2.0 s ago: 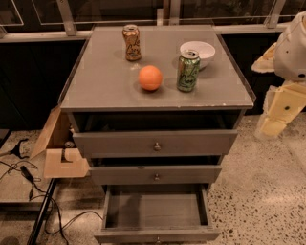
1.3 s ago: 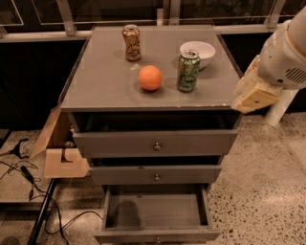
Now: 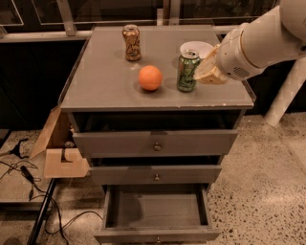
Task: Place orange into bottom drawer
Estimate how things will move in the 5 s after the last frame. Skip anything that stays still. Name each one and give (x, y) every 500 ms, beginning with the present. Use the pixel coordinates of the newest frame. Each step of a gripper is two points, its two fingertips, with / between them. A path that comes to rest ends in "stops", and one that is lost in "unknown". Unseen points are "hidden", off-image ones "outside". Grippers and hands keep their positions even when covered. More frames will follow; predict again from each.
robot gripper: (195, 73)/(197, 79) (181, 74)/(183, 79) (167, 74)/(169, 80) (164, 66)/(164, 89) (161, 59)/(159, 97) (158, 54)/(155, 102) (155, 54)/(151, 98) (153, 55)/(149, 96) (151, 56)/(147, 95) (149, 59)/(146, 94) (147, 67)/(146, 90)

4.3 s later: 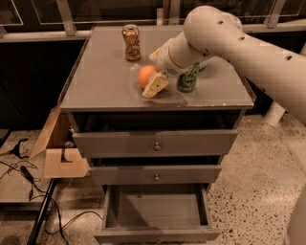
orange: (150, 78) (150, 77) (150, 77) (150, 80) (154, 97) (160, 113) (162, 119) (161, 145) (161, 163) (160, 182) (161, 192)
robot gripper: (150, 57)/(146, 95) (148, 64)/(146, 92) (147, 67)/(145, 91) (147, 68)/(146, 95) (151, 83)/(151, 115) (156, 98)/(157, 133) (158, 103)/(158, 138) (158, 129)/(158, 163) (158, 149)/(157, 180) (158, 169)/(157, 196) (159, 180)/(158, 206)

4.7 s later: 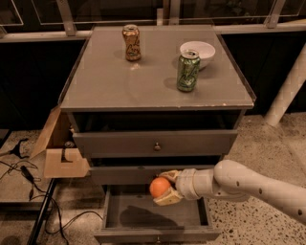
orange: (160, 188) (161, 195) (163, 201) (164, 207) (164, 210) (164, 211) (163, 210) (162, 208) (161, 208) stops
robot gripper: (158, 176)/(157, 202) (160, 183)/(158, 208) (161, 190)/(159, 214) (162, 197)/(160, 220) (163, 200)/(161, 223) (163, 201)/(161, 223) (162, 200)/(161, 222) (161, 198)/(160, 219) (160, 198)/(159, 219) (160, 199)/(158, 219) (158, 198)/(157, 218)

